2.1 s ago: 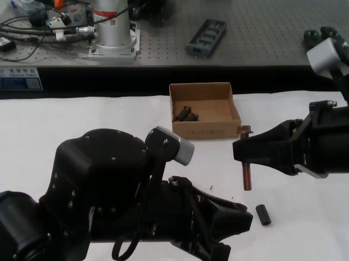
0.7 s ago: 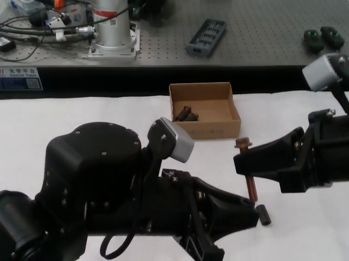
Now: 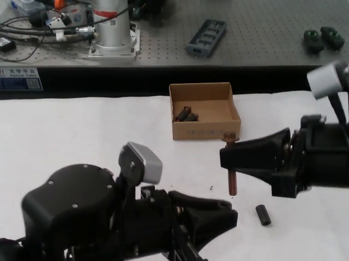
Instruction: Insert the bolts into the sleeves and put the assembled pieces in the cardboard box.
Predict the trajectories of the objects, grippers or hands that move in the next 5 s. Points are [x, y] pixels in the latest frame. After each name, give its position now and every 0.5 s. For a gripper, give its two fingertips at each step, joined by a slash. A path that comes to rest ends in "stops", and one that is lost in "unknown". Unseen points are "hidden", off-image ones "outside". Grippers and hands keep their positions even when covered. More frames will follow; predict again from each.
rusty flange bolt: [231, 163] [229, 170] [229, 172] [230, 174] [230, 177] [227, 185] [225, 193] [220, 202] [206, 185] [178, 128] [175, 97]
black sleeve: [225, 213] [227, 212] [228, 213] [229, 212] [229, 211] hidden hidden hidden [216, 203] hidden hidden
robot's left gripper: [224, 215]/[232, 222] [227, 210]/[234, 217] [228, 212]/[235, 220] [229, 210]/[236, 217] [228, 209]/[235, 215] [229, 211]/[235, 218] [227, 209]/[234, 215] [226, 206]/[233, 213] [219, 187]/[228, 193] [160, 92]/[169, 94] [178, 91]/[186, 93]
robot's right gripper: [227, 158]/[229, 157] [227, 163]/[228, 162] [227, 163]/[228, 162] [227, 166]/[228, 165] [227, 170]/[228, 169] [227, 178]/[228, 177] [223, 196]/[232, 184] [259, 150]/[272, 142] [276, 198]/[290, 190] [310, 212]/[324, 202] [326, 248]/[341, 238]

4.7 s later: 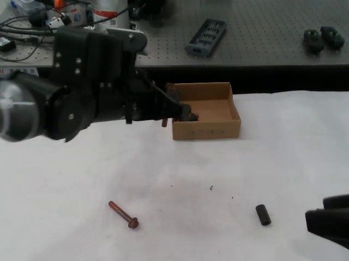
rusty flange bolt: [167, 105] [179, 91] [182, 91] [184, 91] [187, 91] [190, 94] [190, 104] hidden hidden [196, 121] [196, 121]
robot's left gripper: [168, 97]/[176, 99] [181, 87]/[188, 89] [184, 82]/[192, 85] [184, 93]/[191, 96] [191, 79]/[199, 81] [194, 87]/[201, 90] [195, 97]/[201, 99] [191, 109]/[198, 112] [189, 109]/[206, 115] [202, 88]/[217, 90] [239, 120]/[257, 118]
robot's right gripper: [318, 225]/[332, 215] [327, 253]/[342, 243] [327, 254]/[342, 244] [327, 254]/[342, 244] [327, 254]/[342, 244] [327, 254]/[342, 244] [327, 254]/[342, 244] [327, 254]/[342, 244] [327, 257]/[342, 246] [328, 256]/[343, 246] outside

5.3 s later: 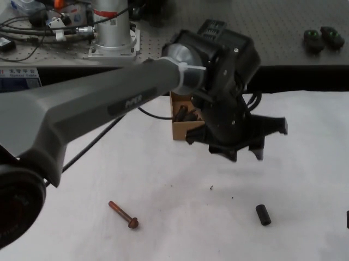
black sleeve: [263, 215] [263, 215] [263, 215] [263, 215] [264, 215] [264, 215] [263, 215] [262, 216] [264, 213] [270, 200] hidden
robot's left gripper: [241, 153]/[261, 151] [250, 175]/[268, 173] [253, 198]/[271, 196] [259, 207]/[276, 206] [256, 206]/[273, 204] [264, 220]/[281, 218] [258, 225]/[276, 223] [258, 224]/[275, 223] [261, 221]/[271, 220] [269, 205]/[279, 207] [268, 181]/[278, 183]

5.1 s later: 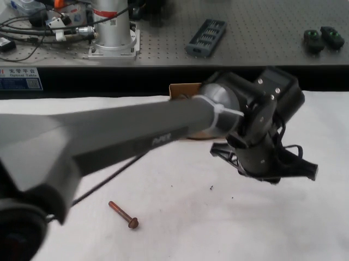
black sleeve: hidden hidden hidden [127, 161] [93, 166] [59, 172] [50, 169] [41, 166] [34, 163] stops
rusty flange bolt: [124, 215] [124, 215] [124, 215] [124, 215] [124, 215] [124, 215] [124, 215] [124, 215] [124, 215] [123, 214] [137, 210]
robot's left gripper: [267, 176]/[277, 178] [213, 152]/[223, 153] [176, 154]/[187, 156] [104, 171]/[114, 171] [89, 192]/[100, 193] [50, 181]/[61, 181] [28, 173]/[40, 172] stops
robot's right gripper: outside outside [246, 192]/[255, 191] [208, 183]/[215, 184] [187, 194]/[194, 195] [154, 219]/[161, 217] [140, 218]/[149, 214] [135, 223]/[144, 216] [134, 216]/[144, 206] [123, 223]/[133, 212] [158, 219]/[163, 210]

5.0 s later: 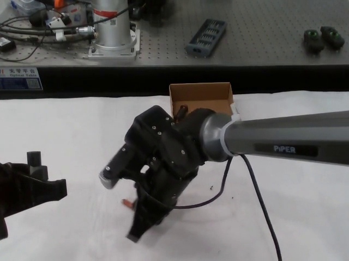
black sleeve: [34, 163] [25, 160] [15, 156] [13, 155] [16, 155] [20, 156] stops
rusty flange bolt: [137, 210] hidden hidden hidden hidden hidden hidden hidden hidden [283, 243] [284, 251]
robot's left gripper: [28, 173]/[39, 173] [22, 172]/[34, 172] [5, 165]/[16, 164] [7, 165]/[19, 164] [11, 166]/[23, 164] stops
robot's right gripper: [158, 219]/[163, 210] [197, 226]/[200, 216] outside/[254, 249] outside outside outside outside outside outside outside/[302, 260] outside

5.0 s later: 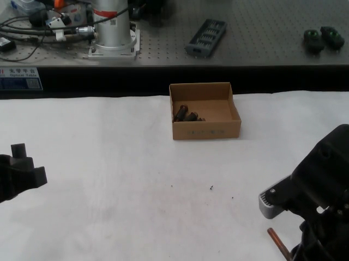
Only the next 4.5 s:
black sleeve: [20, 156] [20, 156] [20, 156] [20, 156] [20, 156] [20, 156] [20, 156] [27, 157] [53, 162] [77, 170]
rusty flange bolt: [284, 251] [287, 256] [287, 256] [288, 257] [288, 257] [284, 255] [278, 252] hidden hidden hidden
robot's left gripper: [14, 166]/[25, 165] [14, 166]/[25, 165] [14, 166]/[25, 165] [14, 166]/[25, 165] [14, 166]/[25, 165] [14, 166]/[25, 165] [14, 166]/[25, 165] [17, 167]/[28, 165] [48, 172]/[57, 172] [74, 181]/[83, 182]

